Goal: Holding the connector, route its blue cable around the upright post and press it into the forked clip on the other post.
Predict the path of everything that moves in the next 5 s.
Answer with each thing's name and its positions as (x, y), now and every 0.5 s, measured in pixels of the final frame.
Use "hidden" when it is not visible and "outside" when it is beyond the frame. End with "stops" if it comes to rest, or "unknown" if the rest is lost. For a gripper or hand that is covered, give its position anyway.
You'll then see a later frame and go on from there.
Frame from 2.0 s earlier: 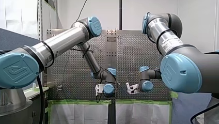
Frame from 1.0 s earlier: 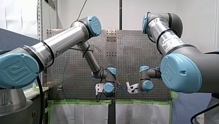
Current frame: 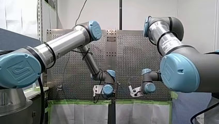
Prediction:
robot's left gripper: (108, 90) (107, 91) (109, 85) (108, 85) (108, 87) (107, 88) (110, 88) (110, 90) stops
robot's right gripper: (137, 92) (138, 98) (137, 91) (136, 87) (136, 89) (142, 94) (138, 95) (134, 97) (132, 95) (135, 91) (136, 88)

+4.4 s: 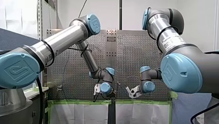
robot's left gripper: (111, 91) (111, 90) (111, 90) (111, 89) (110, 88) (109, 88) (111, 88) (115, 85) (113, 85) stops
robot's right gripper: (134, 91) (136, 89) (135, 85) (133, 84) (132, 86) (132, 86) (132, 86) stops

